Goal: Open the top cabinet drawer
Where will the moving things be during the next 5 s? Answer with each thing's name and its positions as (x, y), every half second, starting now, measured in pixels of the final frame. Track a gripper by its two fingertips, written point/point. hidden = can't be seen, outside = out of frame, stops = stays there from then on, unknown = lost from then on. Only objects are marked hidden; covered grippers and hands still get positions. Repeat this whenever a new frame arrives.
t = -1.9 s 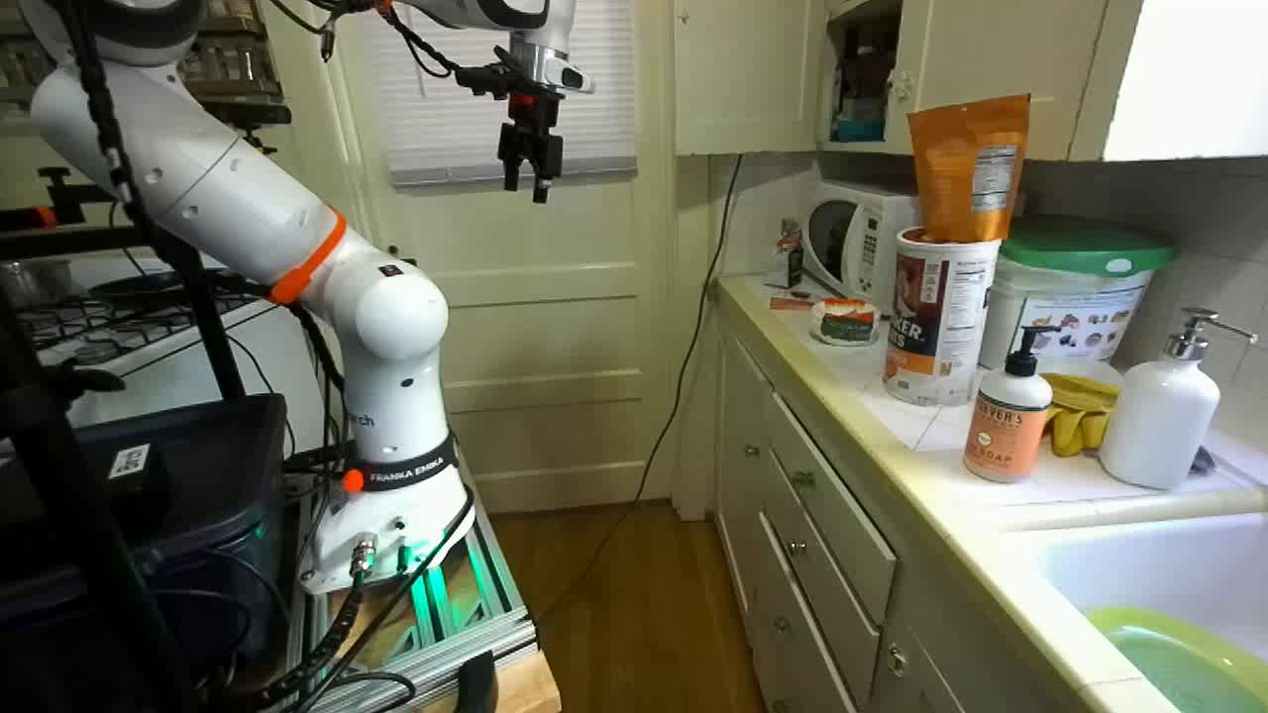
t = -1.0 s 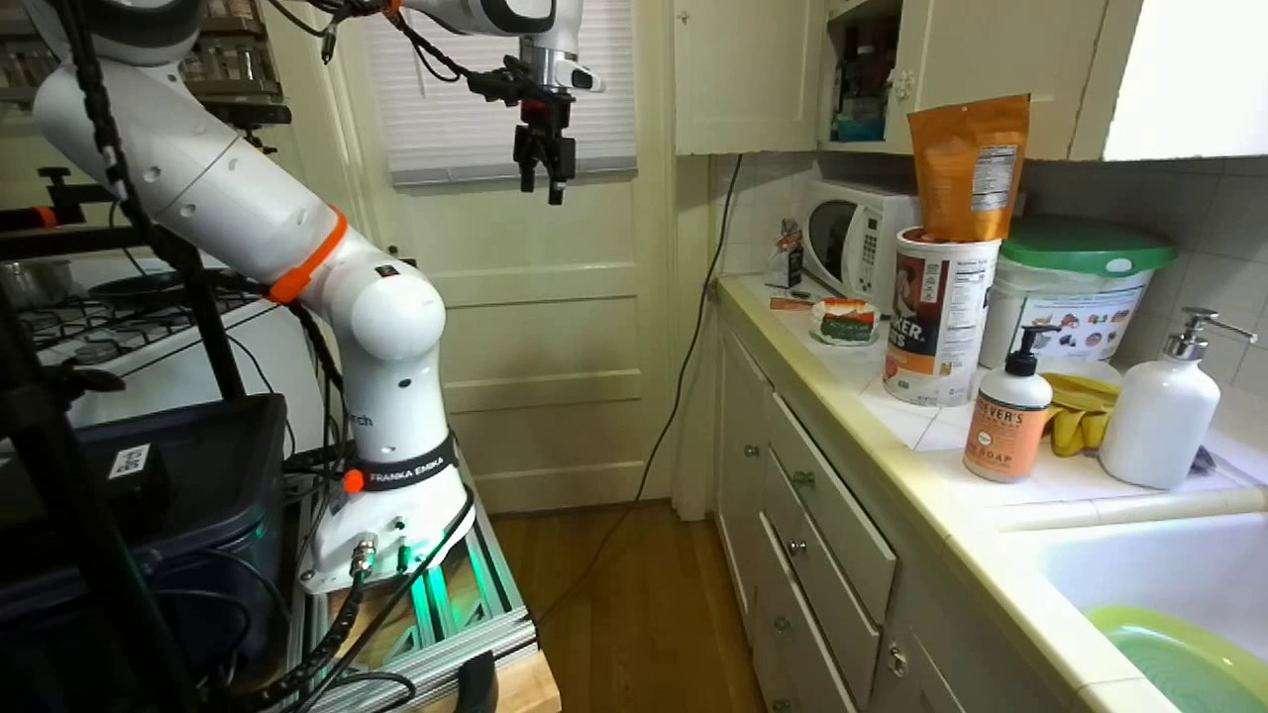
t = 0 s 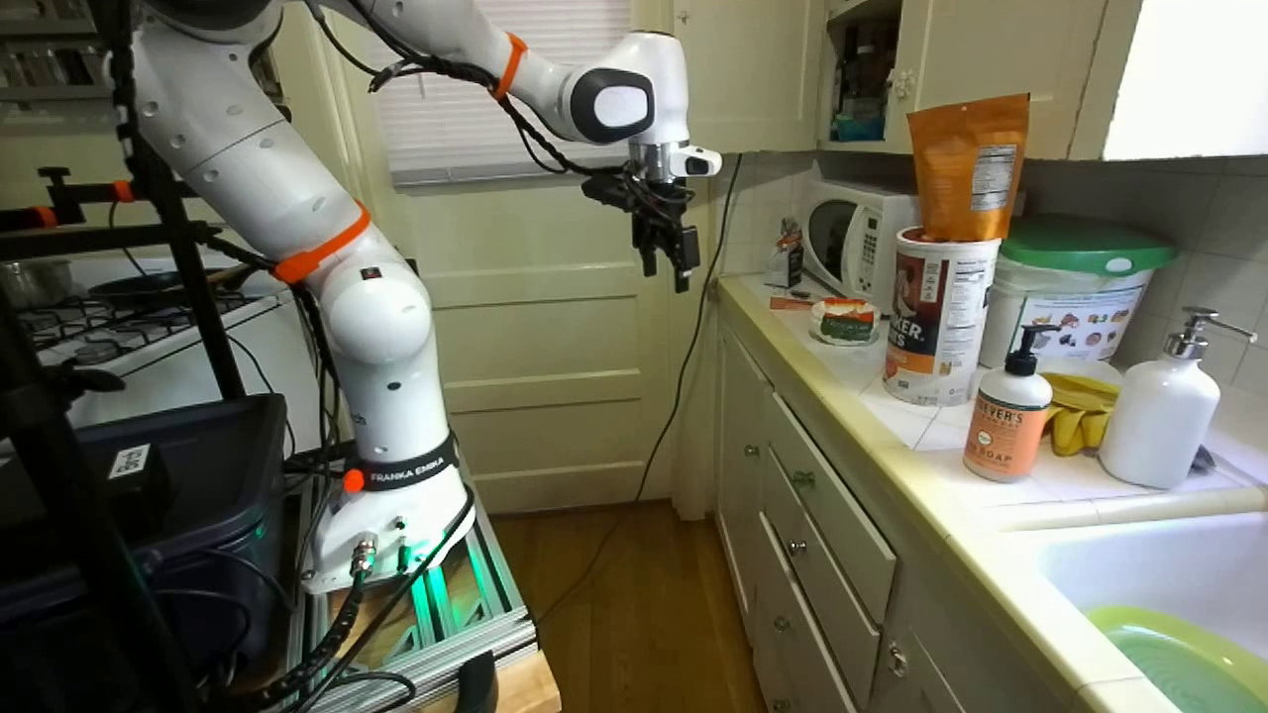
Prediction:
gripper: (681, 291)/(651, 277) (741, 336)/(711, 319) (748, 331)/(718, 315) (768, 401)/(745, 378) (760, 467)/(742, 437) (751, 474)/(732, 444) (762, 473)/(743, 442) (764, 481)/(751, 449) (780, 475)/(766, 443) (804, 485)/(789, 456) (808, 491)/(797, 473)

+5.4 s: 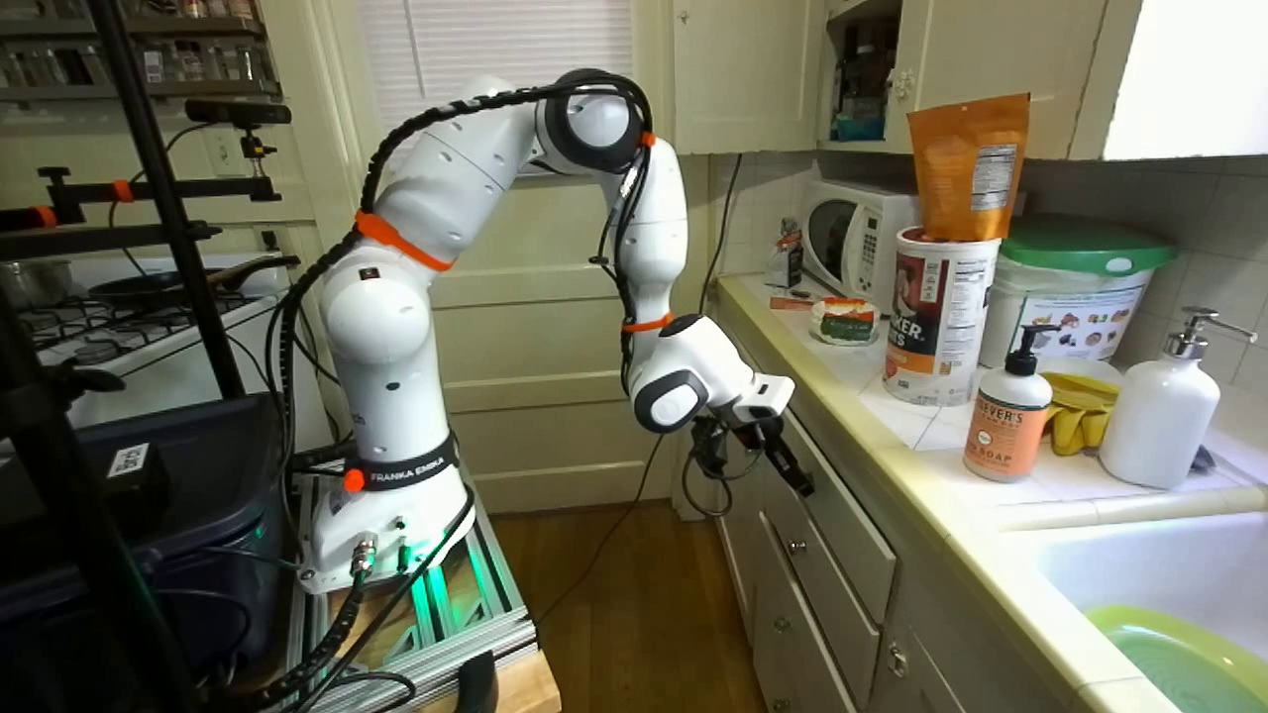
cream wooden drawer: (826, 499) (822, 501) (816, 503) (813, 504) (809, 506) stops
gripper: (810, 493)/(803, 482) (803, 493)/(796, 484) (791, 495)/(783, 488) (775, 498)/(767, 491) (764, 500)/(755, 492) (764, 498)/(755, 491) (759, 499)/(750, 492) (749, 502)/(737, 496) (694, 585)/(683, 576) (696, 588)/(675, 571) (690, 542)/(672, 512)

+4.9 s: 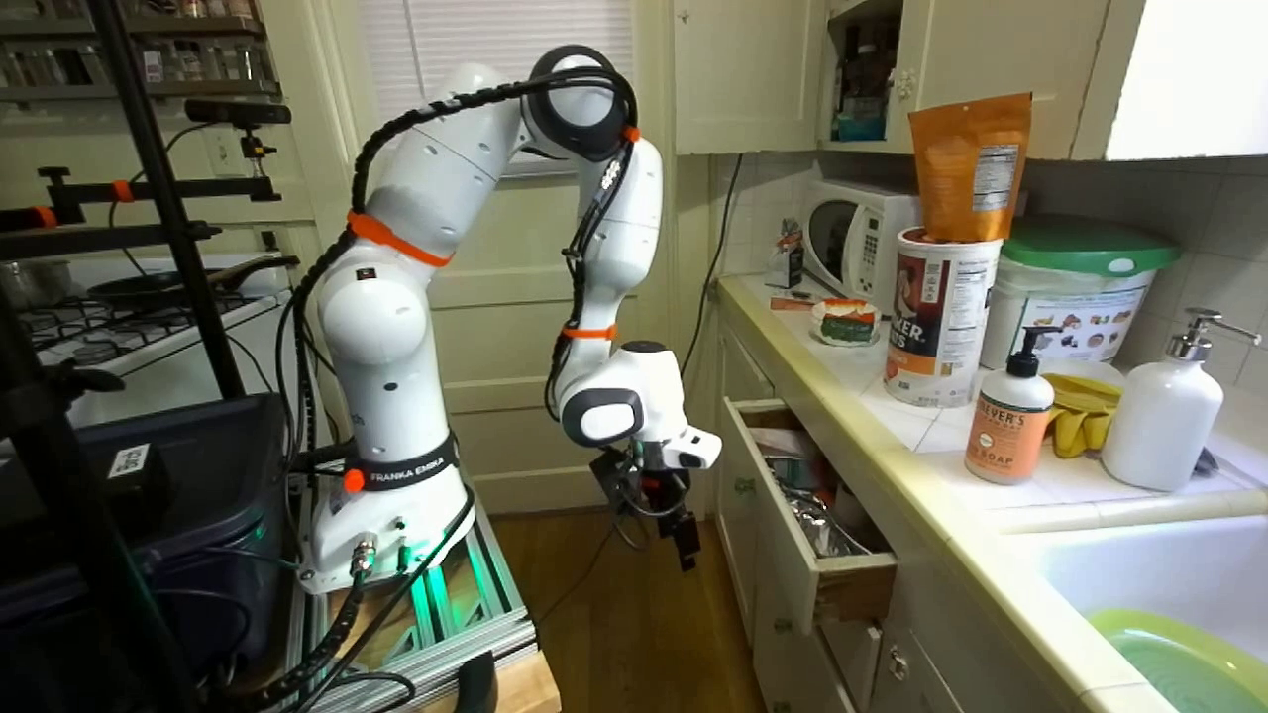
cream wooden drawer: (800, 509) (800, 509) (800, 509) (800, 509) (800, 509) (800, 509) (800, 509) (799, 509) (790, 510) (777, 514) (767, 515)
gripper: (689, 566)/(667, 536) (713, 469)/(700, 439) (772, 408)/(763, 394) (776, 430)/(776, 429) (780, 440)/(780, 440) (797, 464)/(796, 464) (787, 487)/(787, 487) (785, 488)/(784, 487) (760, 494)/(760, 494) (722, 505)/(721, 505) (701, 506)/(701, 506)

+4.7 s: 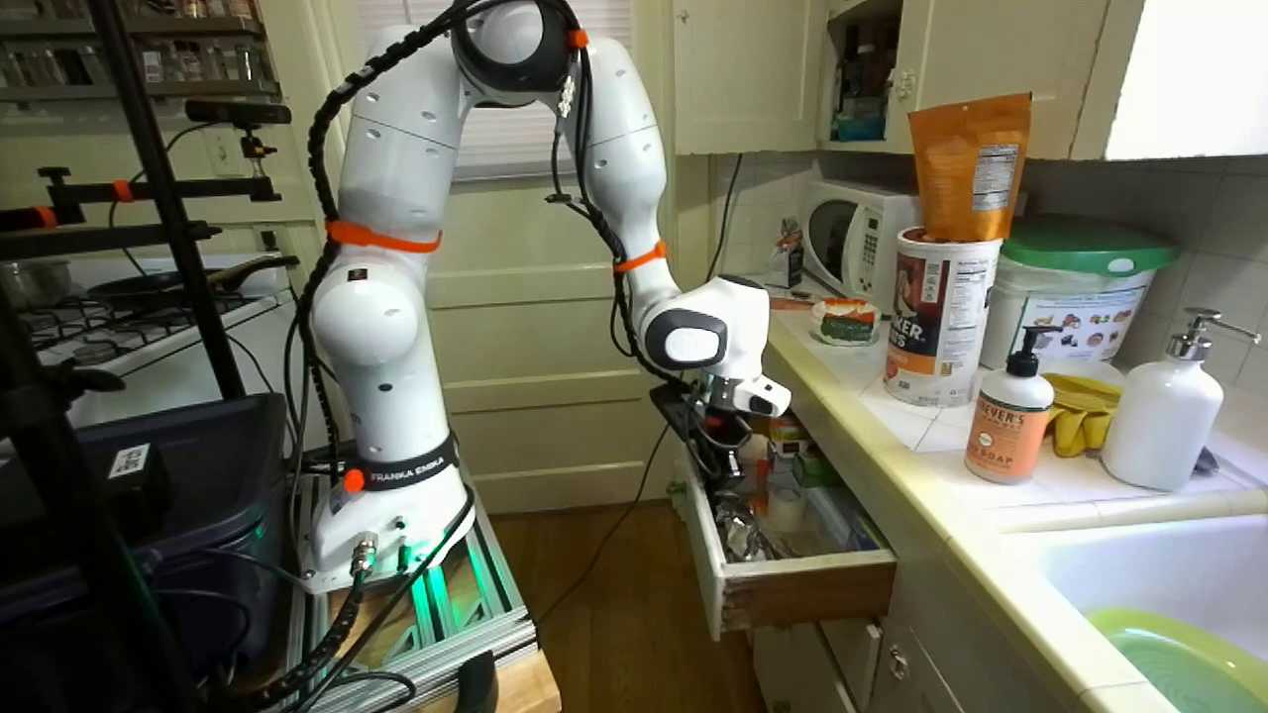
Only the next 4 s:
gripper: (714, 505)/(714, 505) (695, 507)/(695, 507) (681, 510)/(681, 510) (674, 511)/(673, 511) (686, 483)/(685, 482) (712, 450)/(710, 449) (737, 403)/(717, 392) (711, 358)/(681, 345) (702, 323)/(674, 314)

